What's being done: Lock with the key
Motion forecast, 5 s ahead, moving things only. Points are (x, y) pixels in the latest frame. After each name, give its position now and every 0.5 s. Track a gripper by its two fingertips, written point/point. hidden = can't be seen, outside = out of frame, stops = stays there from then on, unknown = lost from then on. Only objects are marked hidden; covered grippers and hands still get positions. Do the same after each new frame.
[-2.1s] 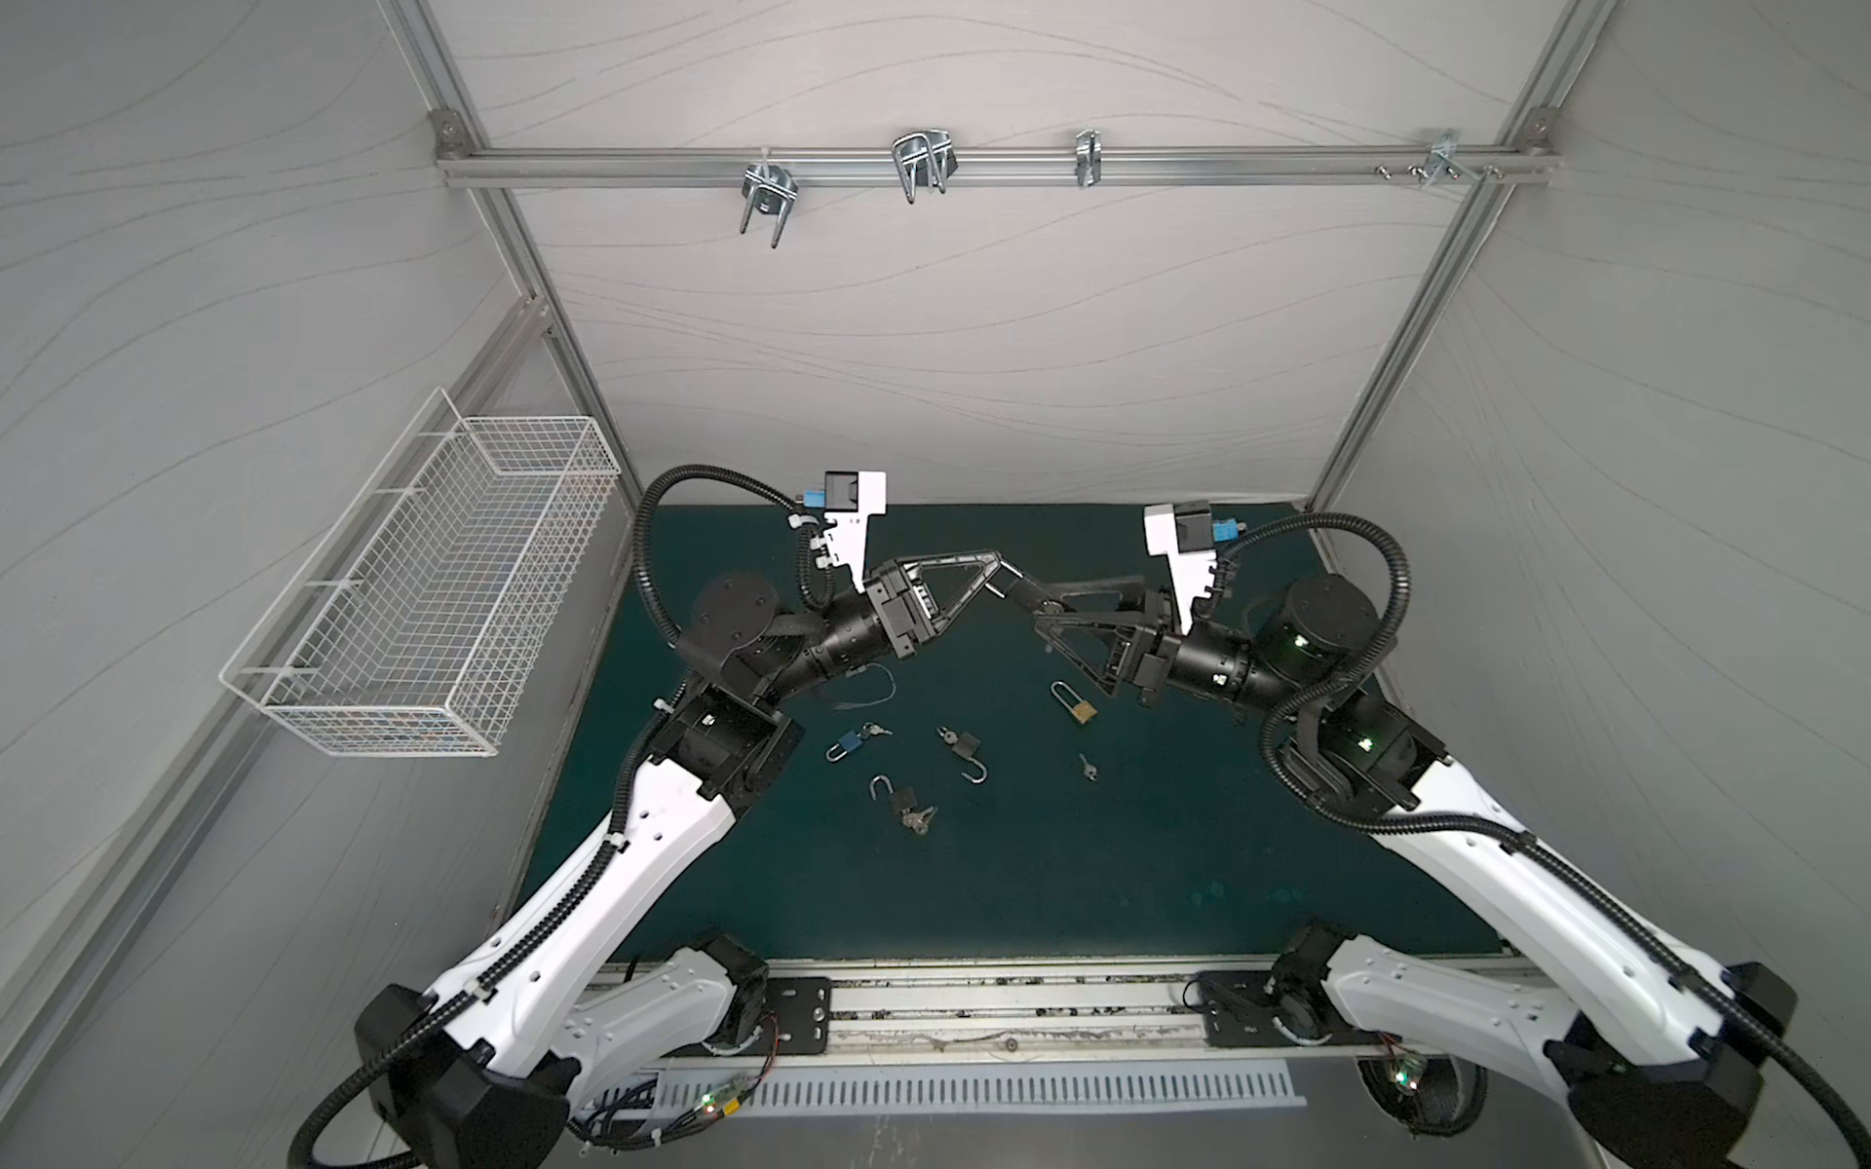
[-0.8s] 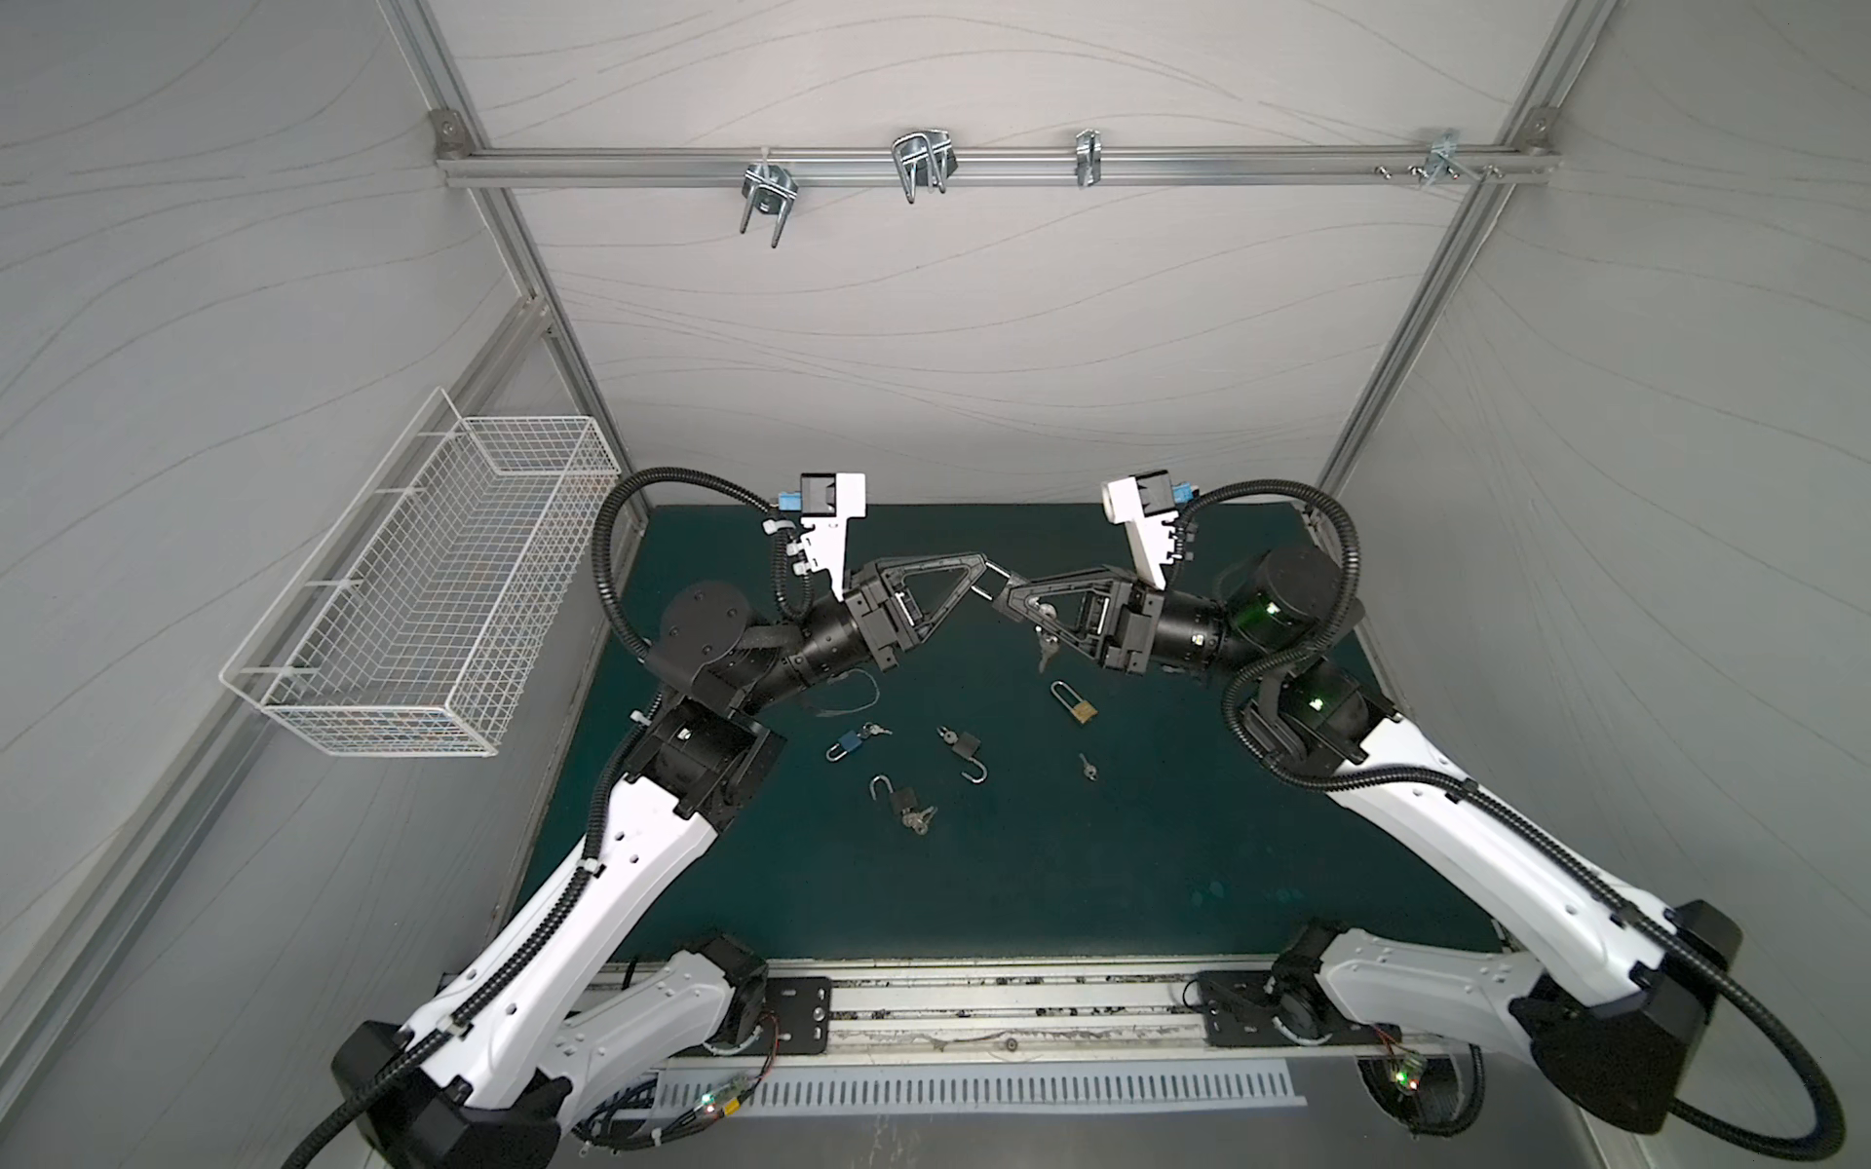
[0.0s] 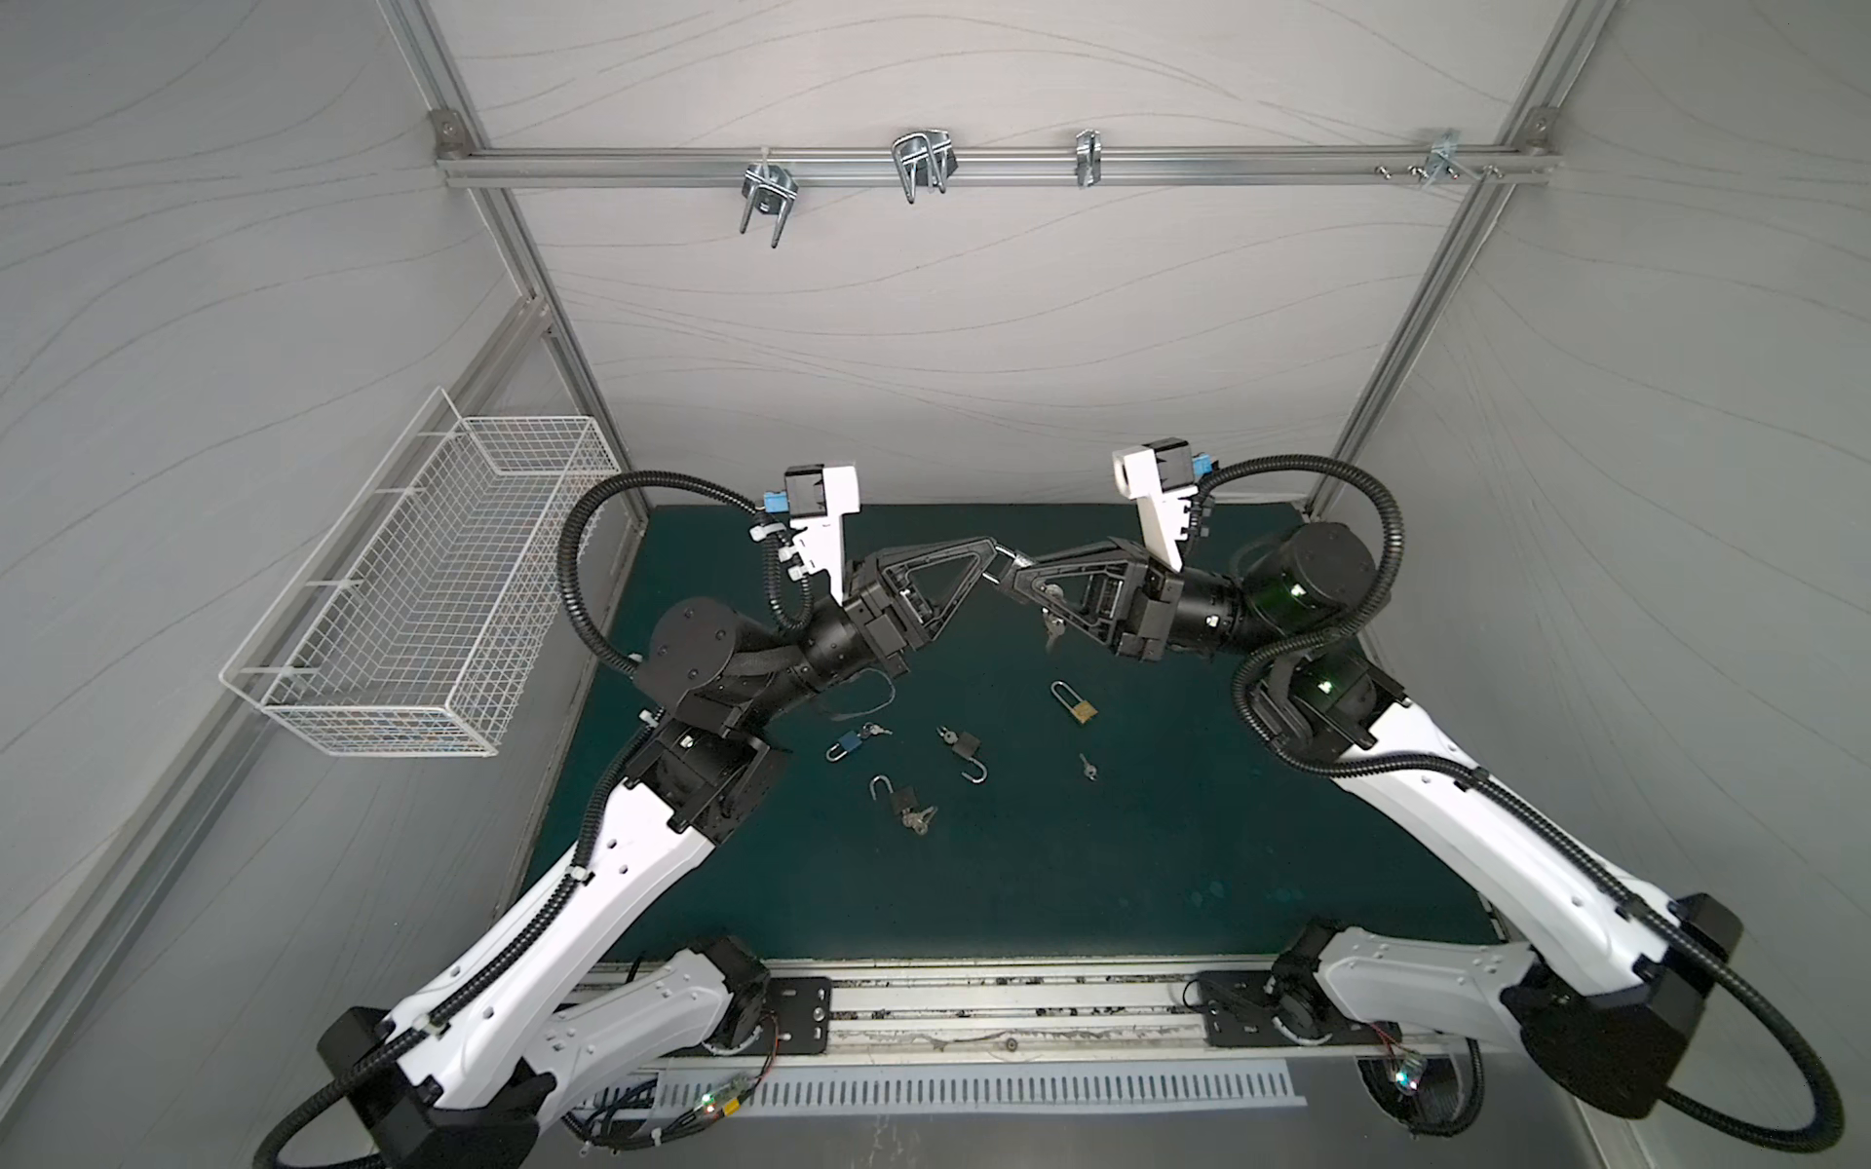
large black padlock: (1011, 570) (1022, 578) (1032, 587) (1042, 600) (1047, 633) (1052, 650) (1055, 656) (1061, 660) (1071, 658) stops
silver keys on ring: (1052, 614) (1067, 619) (1082, 624) (1095, 634) (1102, 661) (1107, 675) (1109, 680) (1114, 690) (1119, 700) (1117, 704) (1105, 691)
left gripper: (994, 541)/(994, 549) (982, 549)/(994, 564) (971, 557)/(994, 579) (968, 572)/(998, 601) (997, 612)/(1016, 652) (1014, 636)/(1026, 671) (1024, 650)/(1031, 670) (1036, 660)/(1038, 669) (1055, 651)/(1055, 660) (1070, 642)/(1070, 651) (1063, 632)/(1063, 641)
right gripper: (1020, 567)/(1014, 582) (1031, 576)/(1026, 591) (1041, 586)/(1037, 600) (1050, 600)/(1048, 614) (1054, 633)/(1053, 645) (1058, 650)/(1058, 661) (1061, 656)/(1061, 667) (1066, 662)/(1066, 674) (1072, 663)/(1069, 675) (1075, 661)/(1070, 673) (1064, 649)/(1058, 660)

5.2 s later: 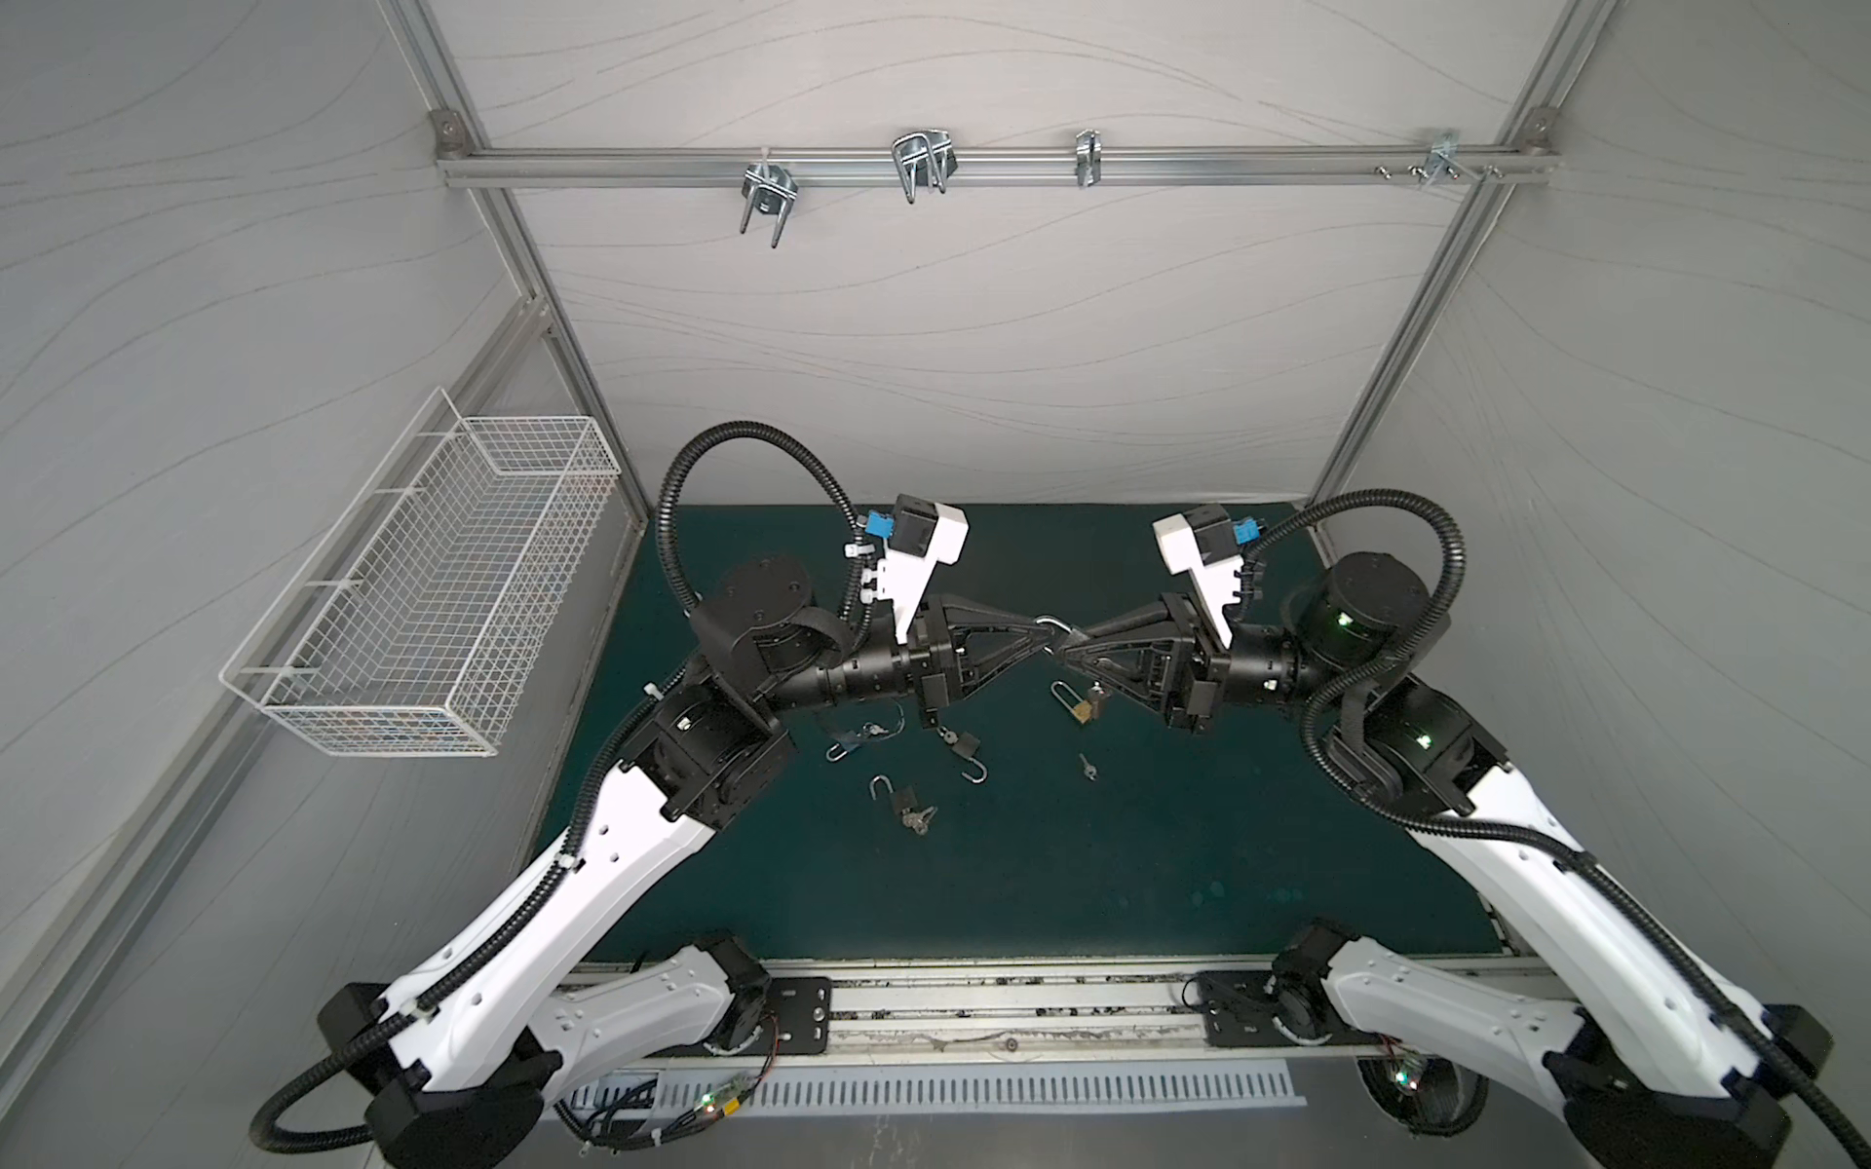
left gripper: (1058, 628)/(1058, 637) (1048, 626)/(1048, 635) (1009, 628)/(1024, 658) (1001, 635)/(1019, 667) (1017, 647)/(1022, 665) (1032, 646)/(1032, 655) (1026, 625)/(1026, 634) stops
right gripper: (1058, 643)/(1052, 655) (1054, 637)/(1050, 648) (1063, 638)/(1060, 650) (1066, 648)/(1064, 660) (1054, 661)/(1054, 675) (1047, 646)/(1049, 672) (1057, 605)/(1052, 648) (1050, 614)/(1047, 640) (1048, 626)/(1046, 638) stops

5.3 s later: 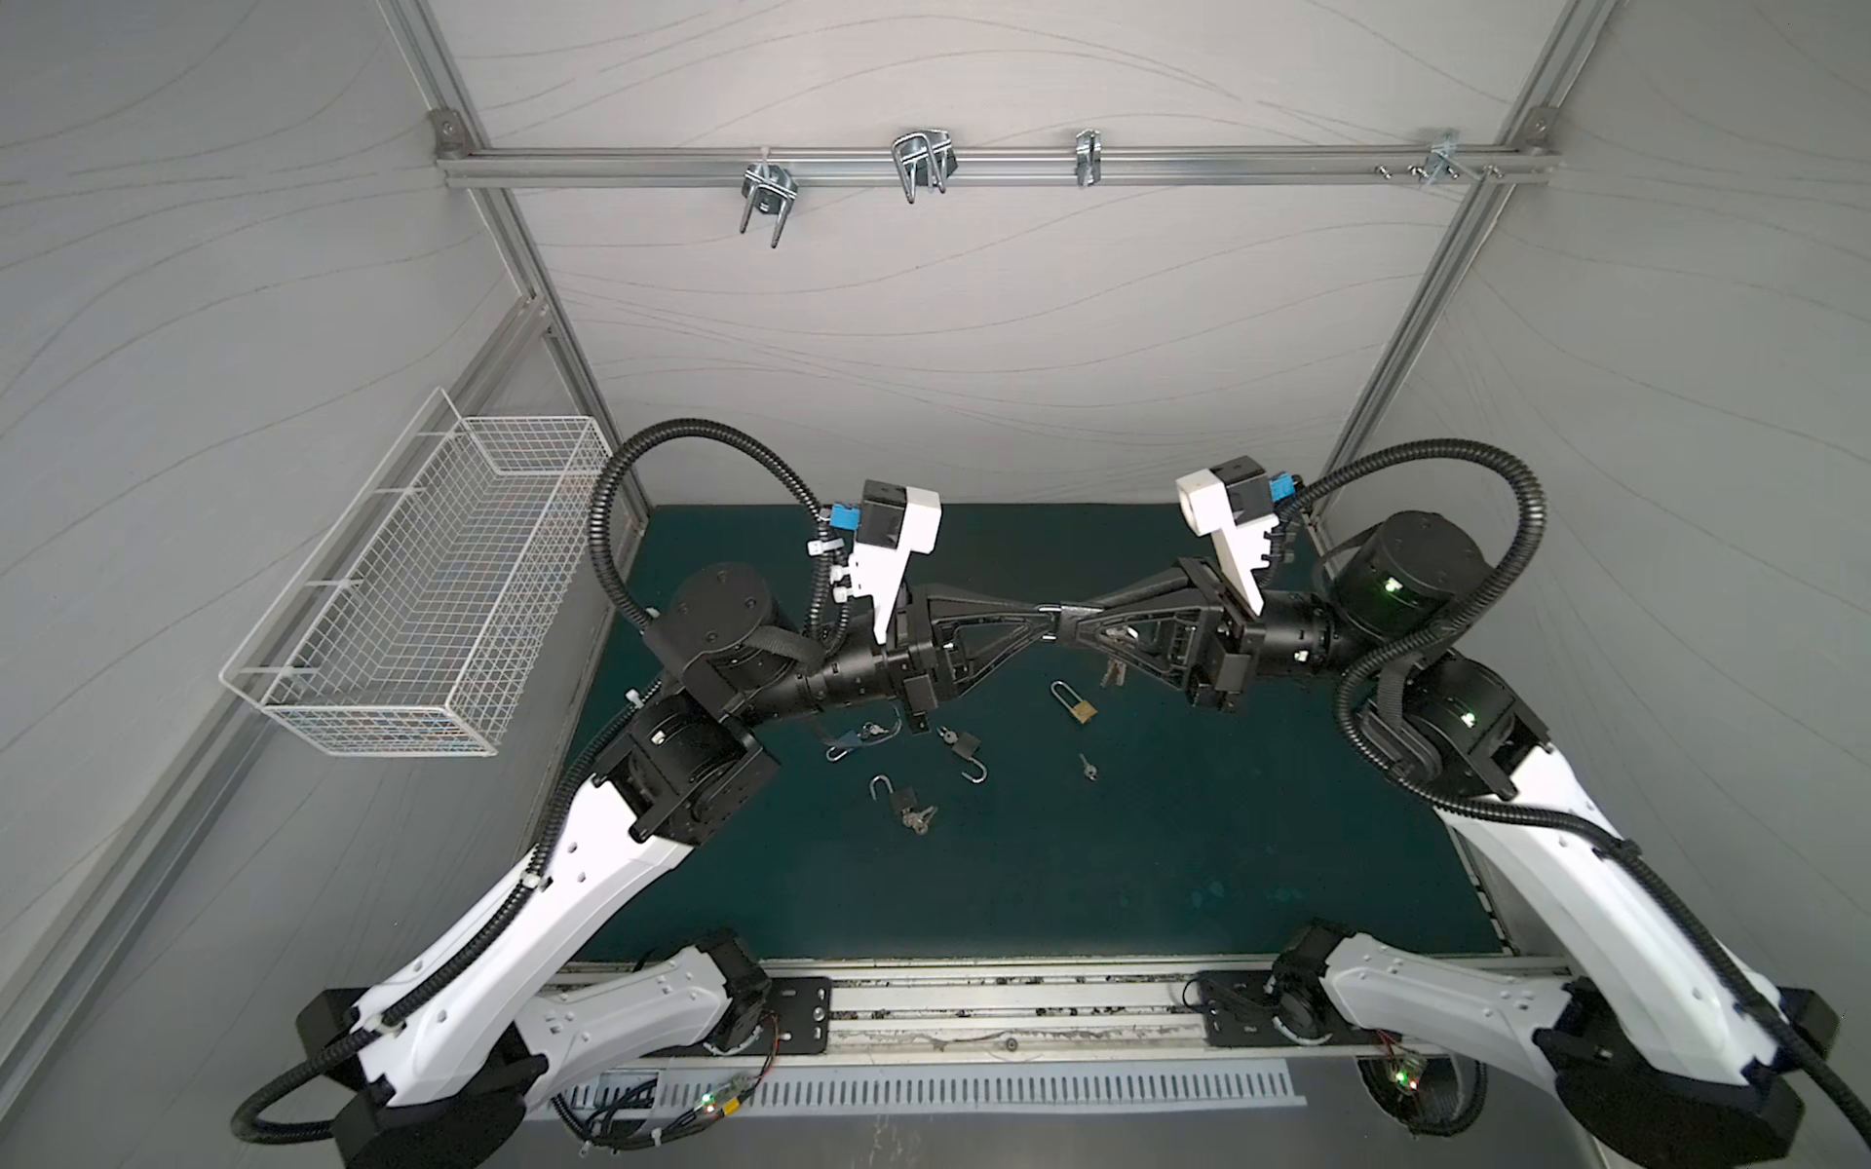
large black padlock: (1055, 622) (1021, 619) (1006, 619) (1010, 624) (997, 638) (962, 664) (927, 689) (906, 705) (906, 707) (919, 704) (939, 699)
silver keys on ring: (1111, 652) (1071, 640) (1053, 638) (1057, 645) (1057, 664) (1056, 703) (1054, 742) (1050, 768) stops
left gripper: (1044, 617)/(1044, 625) (1007, 613)/(1007, 622) (992, 613)/(992, 621) (996, 617)/(996, 626) (986, 630)/(986, 639) (960, 655)/(960, 667) (934, 680)/(934, 694) (918, 696)/(918, 711) (918, 698)/(918, 712) (925, 697)/(925, 710) (937, 695)/(937, 705)
right gripper: (1073, 620)/(1073, 631) (1086, 620)/(1082, 652) (1064, 616)/(1063, 652) (1047, 622)/(1048, 641) (1048, 646)/(1048, 655) (1052, 690)/(1052, 700) (1056, 734)/(1056, 745) (1054, 761)/(1056, 772) (1045, 762)/(1049, 772) (1049, 747)/(1057, 765) (1062, 720)/(1074, 754)

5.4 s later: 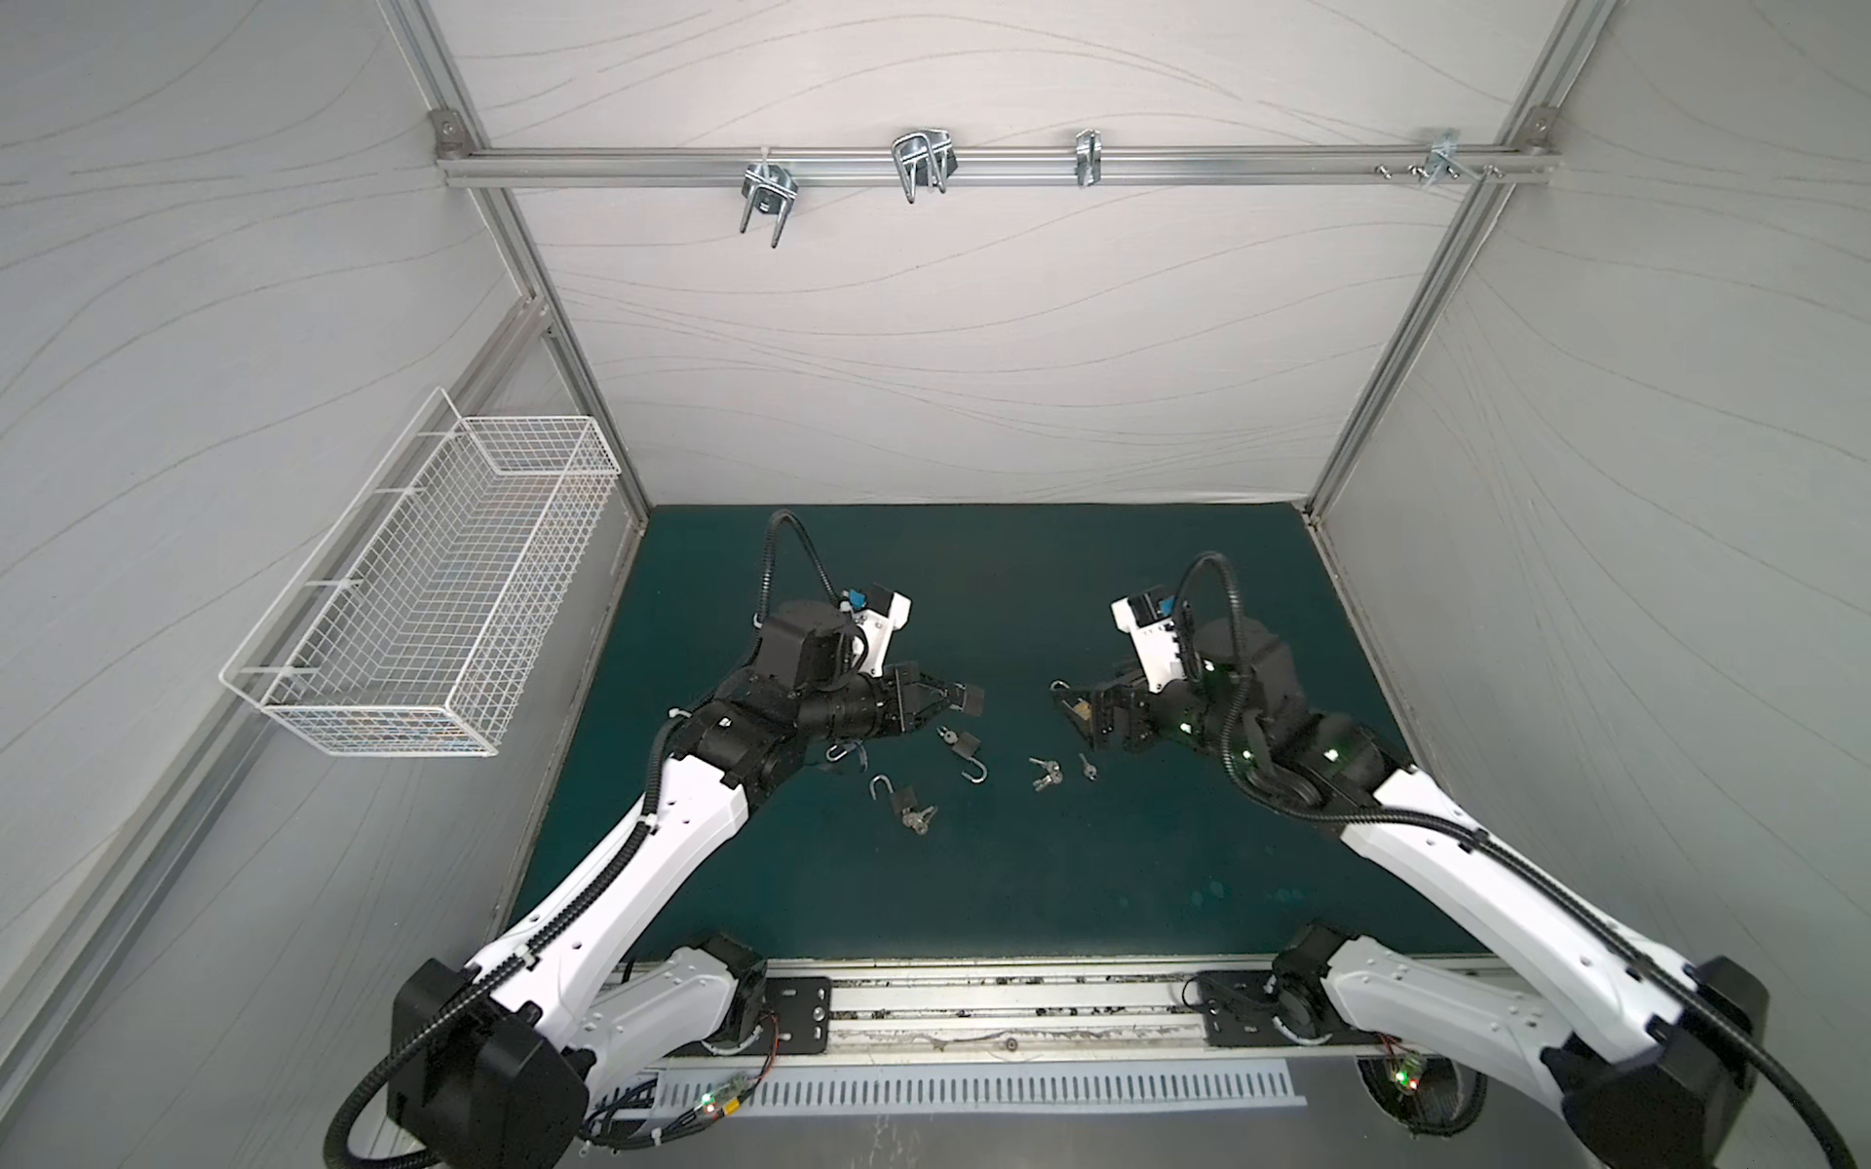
large black padlock: (956, 696) (996, 705) (1010, 712) (1019, 714) (1031, 717) (1044, 719) (1031, 718) (1026, 716) (1026, 716) hidden hidden
left gripper: (947, 693)/(947, 701) (981, 698)/(981, 707) (996, 703)/(996, 712) (980, 704)/(979, 723) (952, 703)/(950, 738) (924, 701)/(921, 754) (901, 713)/(904, 763) (903, 713)/(906, 763) (901, 713)/(905, 762) (887, 711)/(893, 755) (853, 716)/(865, 742)
right gripper: (1073, 698)/(1088, 745) (1045, 705)/(1046, 760) (1015, 705)/(1003, 741) (1013, 710)/(1011, 731) (1025, 714)/(1030, 732) (1038, 719)/(1049, 734) (1024, 724)/(1038, 736) (1017, 722)/(1039, 736) (1012, 720)/(1041, 734) (996, 714)/(1026, 741) (952, 742)/(984, 770)

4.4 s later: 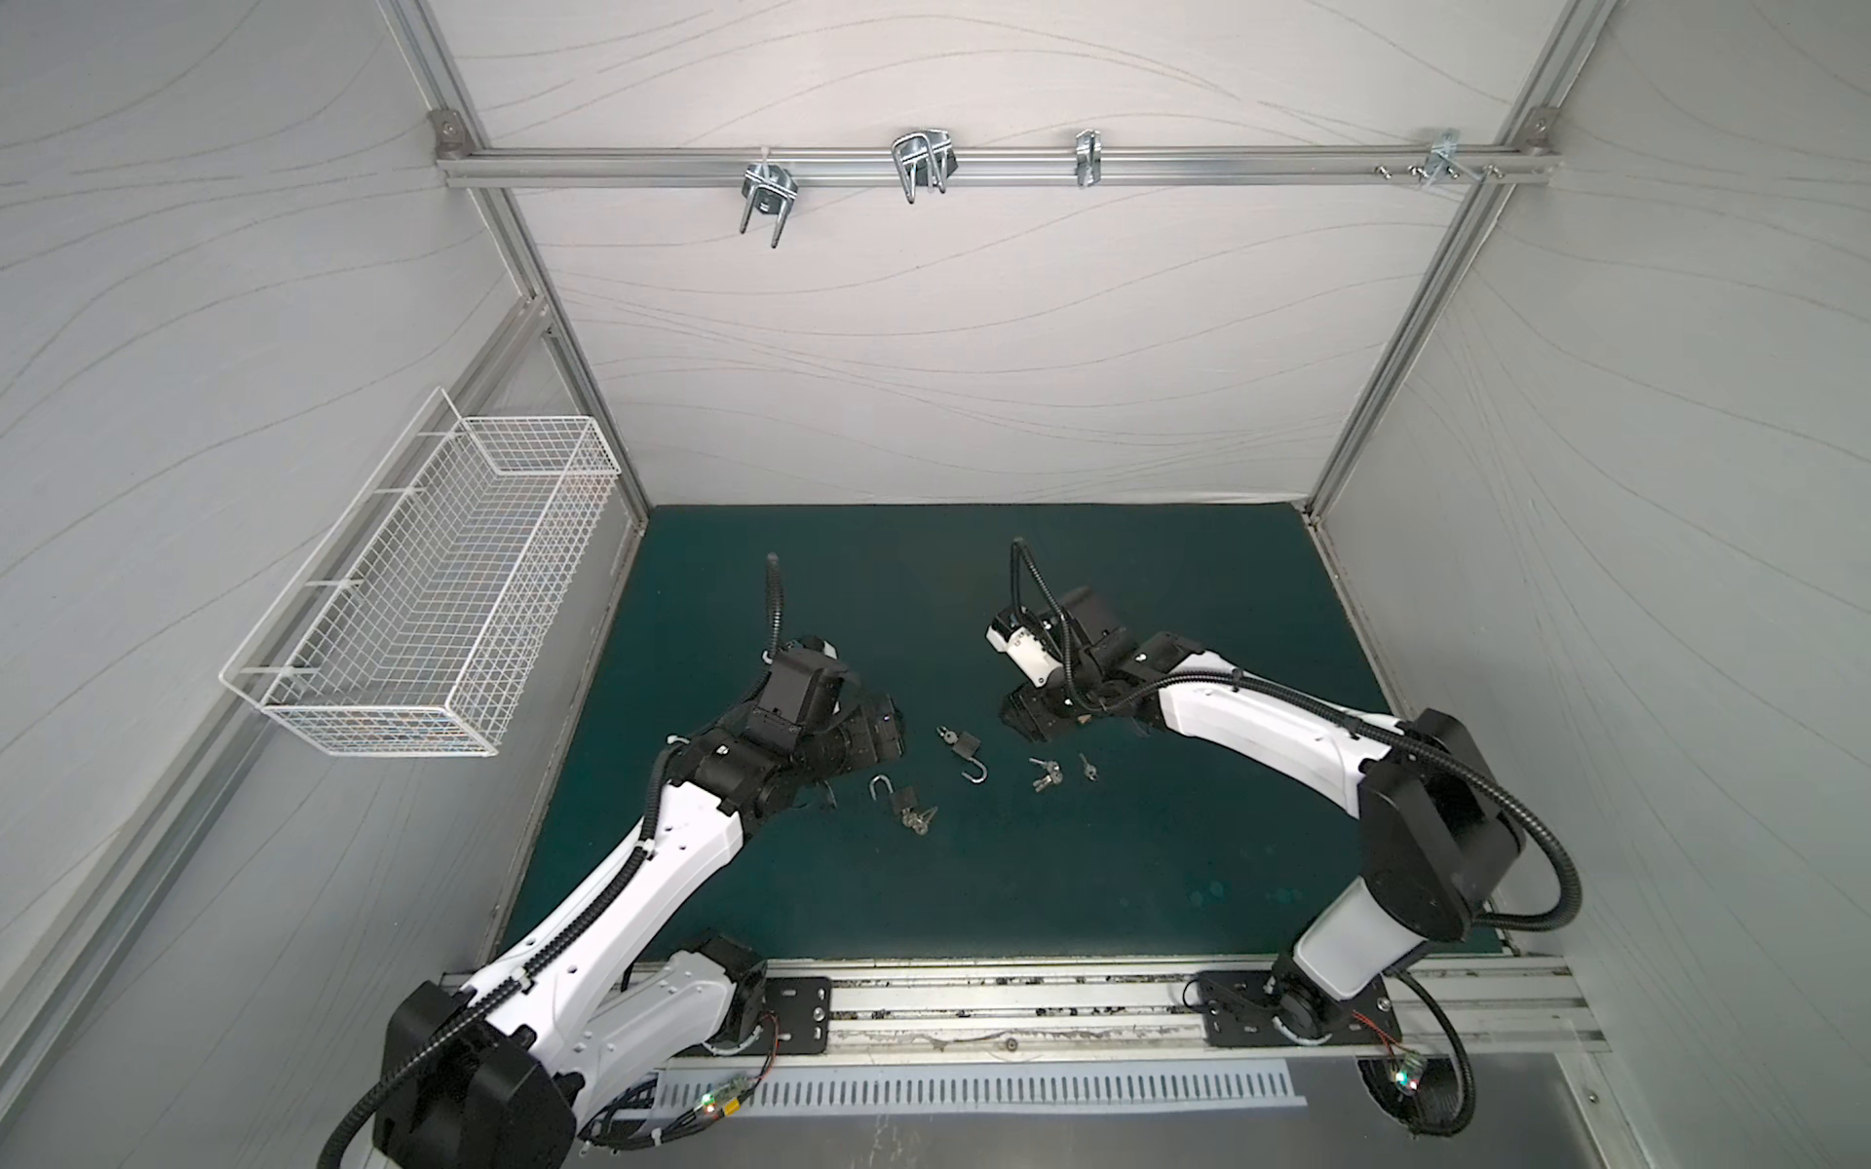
small dark padlock with key: (965, 757) (965, 757) (965, 757) (966, 759) (970, 764) (974, 769) (975, 769) (976, 769) (976, 769) (1005, 751) (1065, 712)
left gripper: (892, 710)/(898, 757) (854, 716)/(865, 742) (847, 714)/(861, 740) (843, 713)/(857, 739) (845, 713)/(858, 738) (849, 714)/(860, 738) (863, 722)/(872, 756) (878, 730)/(884, 775) (880, 731)/(886, 777) (907, 740)/(908, 790) (966, 760)/(956, 810)
right gripper: (1003, 710)/(1032, 736) (953, 742)/(985, 772) (945, 738)/(975, 763) (944, 739)/(971, 759) (950, 745)/(972, 758) (956, 751)/(974, 757) (959, 754)/(975, 760) (962, 757)/(976, 762) (962, 757)/(976, 763) (994, 738)/(1008, 746) (1064, 698)/(1076, 709)

